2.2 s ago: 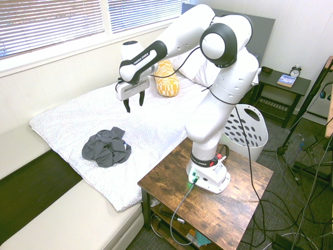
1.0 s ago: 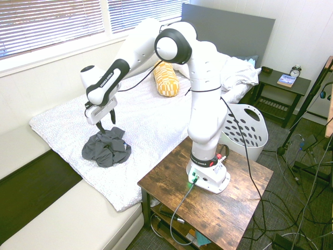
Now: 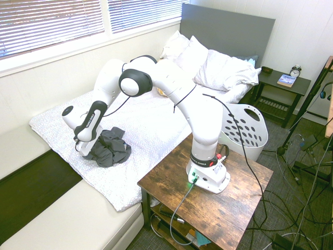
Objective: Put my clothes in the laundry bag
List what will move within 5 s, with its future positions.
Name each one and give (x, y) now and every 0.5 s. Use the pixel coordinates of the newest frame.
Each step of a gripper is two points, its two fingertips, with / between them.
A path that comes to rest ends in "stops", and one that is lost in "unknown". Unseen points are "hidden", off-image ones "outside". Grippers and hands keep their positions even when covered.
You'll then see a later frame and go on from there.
dark gray garment: (107, 147) (107, 147) (107, 147) (107, 147) (108, 147) (112, 142) (137, 116) (177, 100) (204, 108) (213, 119) (214, 123)
robot gripper: (97, 156)/(106, 146) (99, 158)/(105, 149) (101, 155)/(103, 153) (103, 151)/(105, 149) (106, 145)/(108, 143) (113, 128)/(115, 126) (144, 75)/(146, 73) (190, 50)/(192, 48) (225, 70)/(227, 68) (243, 94)/(244, 92) (240, 111)/(242, 109)

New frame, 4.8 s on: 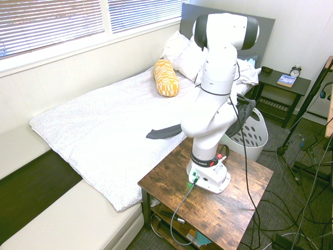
dark gray garment: (217, 120) (210, 128) (206, 132) stops
robot gripper: (248, 104)/(250, 102) (230, 119)/(233, 118) (219, 125)/(229, 123) (209, 116)/(225, 114) (197, 114)/(212, 109) (195, 122)/(209, 116) (194, 128)/(207, 121) (198, 127)/(208, 121) (202, 124)/(206, 122) stops

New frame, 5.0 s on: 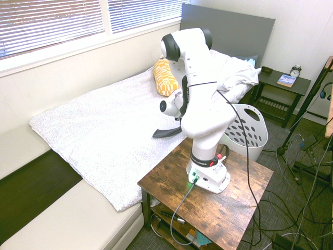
dark gray garment: (208, 131) (213, 126) (223, 119) (236, 111) (239, 123) (236, 126) (230, 132) (225, 138) hidden hidden hidden
robot gripper: (202, 122)/(204, 121) (213, 108)/(215, 106) (229, 94)/(231, 93) (248, 82)/(250, 80) (242, 103)/(245, 101) (241, 106)/(243, 105) (233, 109)/(238, 105) (225, 110)/(237, 105) (214, 99)/(229, 95) (187, 88)/(200, 84) (145, 91)/(159, 86)

